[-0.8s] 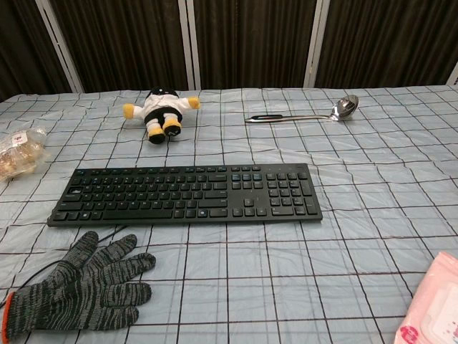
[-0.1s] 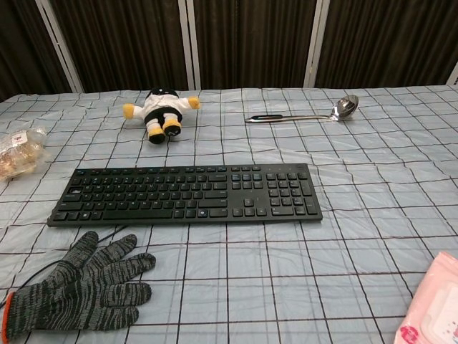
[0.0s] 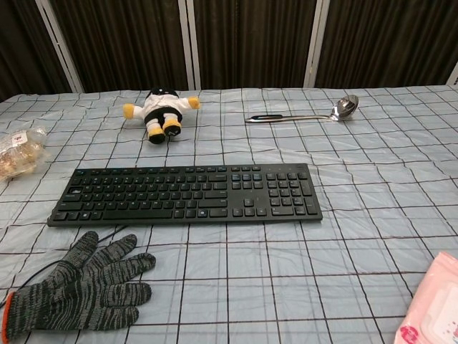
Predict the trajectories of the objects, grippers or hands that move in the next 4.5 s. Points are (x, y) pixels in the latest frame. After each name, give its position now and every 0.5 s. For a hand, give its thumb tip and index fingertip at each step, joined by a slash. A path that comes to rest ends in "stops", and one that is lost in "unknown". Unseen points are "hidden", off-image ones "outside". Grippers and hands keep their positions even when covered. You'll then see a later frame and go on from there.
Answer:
left robot hand: outside outside (0, 192)/(16, 164) (36, 191)/(78, 183) (44, 195)/(83, 186) (52, 200)/(88, 190) (51, 199)/(87, 188) (13, 158)/(57, 118) outside outside

